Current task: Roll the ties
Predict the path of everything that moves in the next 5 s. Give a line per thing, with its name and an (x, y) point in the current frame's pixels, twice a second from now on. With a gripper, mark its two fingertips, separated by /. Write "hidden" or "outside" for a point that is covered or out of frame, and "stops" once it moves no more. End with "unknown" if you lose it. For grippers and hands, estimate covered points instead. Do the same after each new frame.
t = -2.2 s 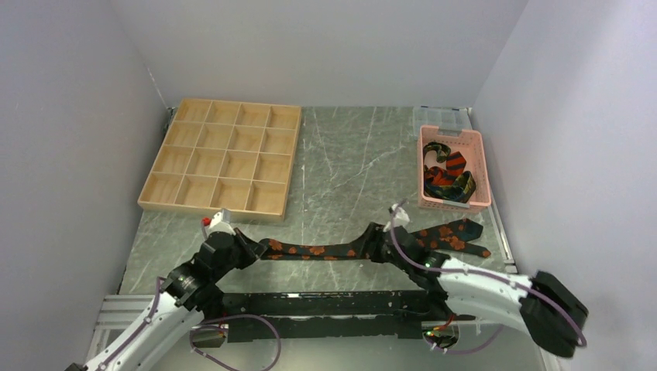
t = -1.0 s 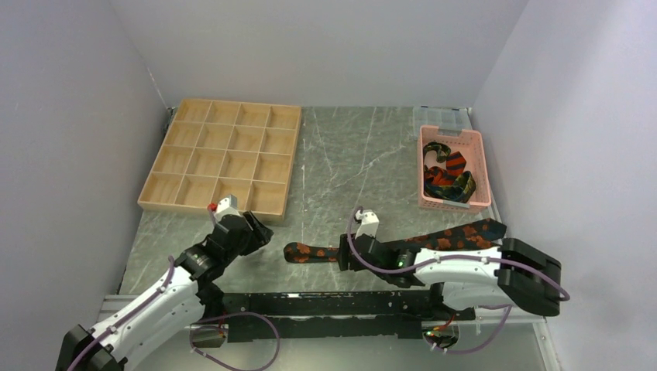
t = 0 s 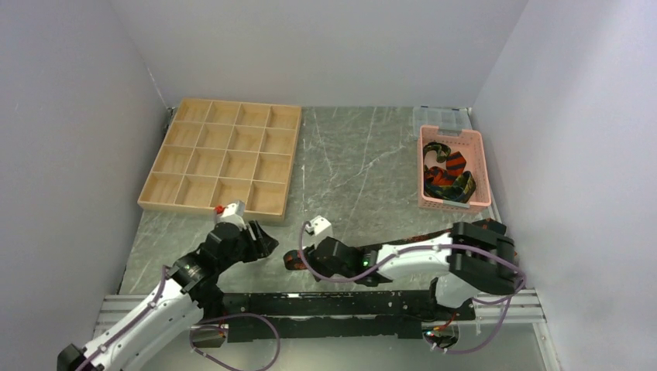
dark tie with orange flowers: (396, 249) (400, 249) (402, 249) (402, 247) (388, 246) (384, 246) (383, 246) (381, 247) stops
robot's left gripper: (263, 245)/(277, 242) (278, 245)/(301, 254) (273, 254)/(295, 263) (276, 252)/(297, 257) (252, 252)/(262, 249) (243, 256)/(265, 246) (250, 254)/(271, 246) (252, 253)/(269, 242) (259, 255)/(271, 246) (250, 245)/(263, 237) (273, 250)/(273, 250)
robot's right gripper: (308, 266)/(321, 256) (338, 239)/(358, 233) (344, 238)/(365, 233) (347, 234)/(368, 231) (355, 232)/(376, 232) (356, 237)/(376, 238) (347, 238)/(361, 235) (316, 245)/(325, 239) (315, 254)/(323, 248) stops

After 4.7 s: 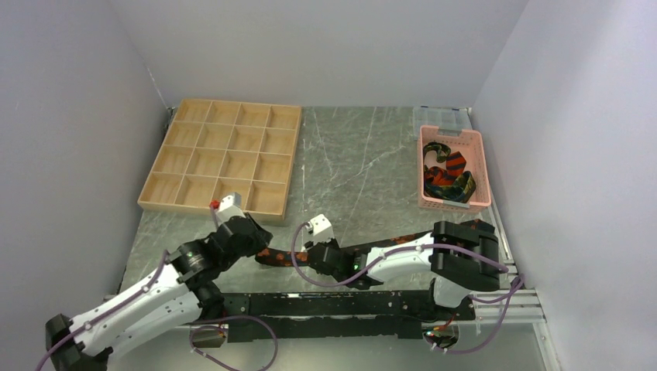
robot's left gripper: (268, 236)/(270, 235) (269, 251)/(269, 251) (264, 261)/(264, 261) (257, 256)/(257, 256) (249, 256)/(253, 253) (248, 254)/(252, 251) (242, 263)/(259, 252) (250, 257)/(263, 250) (259, 253)/(266, 249) stops
robot's right gripper: (314, 256)/(323, 251) (314, 256)/(323, 251) (312, 263)/(327, 254) (295, 253)/(304, 247) (317, 270)/(326, 265) (317, 254)/(327, 249) (321, 255)/(332, 250) (294, 244)/(304, 240) (293, 248)/(303, 244) (284, 247)/(288, 245) (289, 251)/(291, 250)

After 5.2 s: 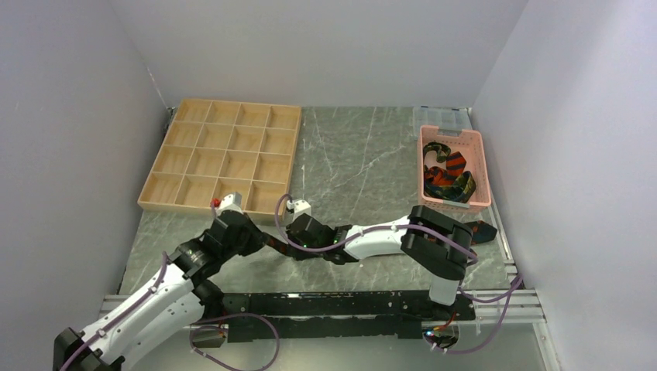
dark tie with orange flowers: (379, 244) (381, 245) (381, 245) (381, 245) (381, 245) (381, 244) (388, 244) stops
robot's left gripper: (267, 238)/(267, 237) (281, 237)/(282, 237) (280, 234)/(281, 234) (277, 236)/(277, 236) (275, 238)/(276, 238) (275, 236)/(276, 236) (295, 237)/(295, 237) (308, 245)/(308, 246) (309, 246)/(320, 248) (297, 242)/(314, 244) (274, 244)/(289, 238)
robot's right gripper: (289, 250)/(291, 249) (301, 246)/(305, 245) (306, 249)/(309, 248) (289, 248)/(292, 247) (286, 248)/(289, 246) (318, 243)/(321, 242) (341, 244)/(345, 243) (350, 241)/(353, 240) (351, 242)/(355, 242) (340, 245)/(345, 244) (305, 241)/(309, 239)

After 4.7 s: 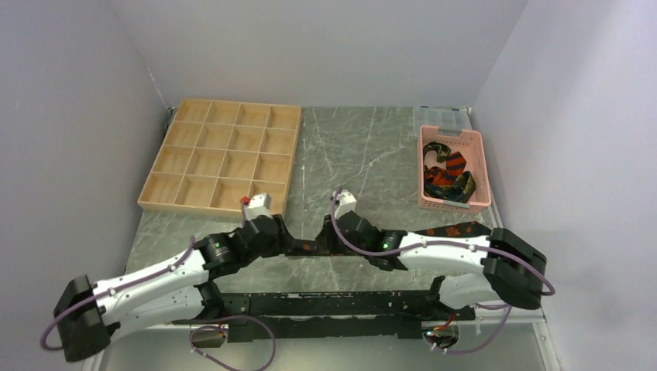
dark tie with orange flowers: (390, 244) (388, 244) (388, 244) (388, 244) (388, 244) (385, 244) (377, 243) (368, 242) stops
robot's left gripper: (279, 242)/(293, 239) (276, 242)/(289, 234) (282, 247)/(295, 239) (286, 252)/(297, 245) (288, 251)/(293, 248) (289, 244)/(289, 244) (267, 246)/(267, 246) (260, 242)/(261, 242) (271, 242)/(271, 242) (281, 237)/(281, 237) (292, 239)/(292, 239)
robot's right gripper: (316, 239)/(320, 238) (307, 244)/(311, 242) (312, 249)/(315, 248) (312, 249)/(315, 248) (312, 249)/(315, 248) (309, 249)/(317, 246) (314, 246)/(325, 243) (316, 246)/(325, 243) (329, 248)/(337, 245) (327, 243)/(333, 241) (335, 244)/(340, 243)

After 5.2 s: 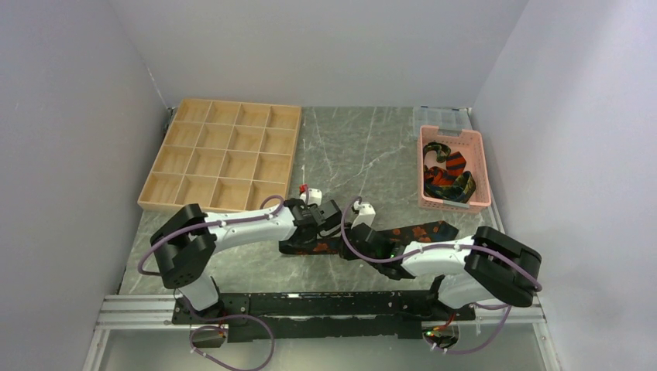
robot's left gripper: (300, 241)/(300, 241) (311, 245)/(311, 245) (313, 244)/(318, 245) (312, 245)/(323, 246) (295, 242)/(312, 242) (264, 242)/(283, 236) (270, 240)/(288, 233) (270, 244)/(287, 237) (266, 250)/(283, 242) (265, 253)/(282, 246) (262, 254)/(280, 247)
robot's right gripper: (336, 243)/(340, 243) (341, 241)/(346, 241) (344, 236)/(351, 236) (346, 239)/(354, 238) (334, 242)/(350, 240) (320, 240)/(336, 240) (313, 243)/(324, 244) (311, 243)/(315, 244) (301, 245)/(303, 245) stops

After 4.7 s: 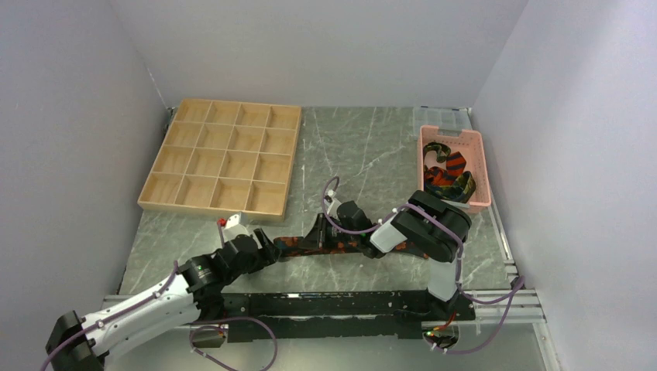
dark tie with orange flowers: (359, 244) (359, 244) (358, 244) (357, 244) (356, 244) (355, 244) (353, 242) (349, 241) (341, 235) (333, 227) (331, 222)
robot's left gripper: (261, 257)/(279, 250) (265, 249)/(282, 240) (272, 249)/(284, 241) (278, 247)/(285, 242) (279, 250)/(283, 248) (276, 251)/(278, 250) (272, 249)/(275, 248) (269, 248)/(271, 247) (261, 247)/(263, 245) stops
robot's right gripper: (299, 246)/(301, 246) (299, 245)/(300, 245) (299, 245)/(300, 245) (299, 245)/(300, 245) (299, 245)/(300, 245) (302, 241)/(312, 240) (306, 246)/(309, 245) (356, 252)/(365, 252) (369, 236)/(385, 244) (365, 207)/(380, 215) (379, 210)/(394, 218)

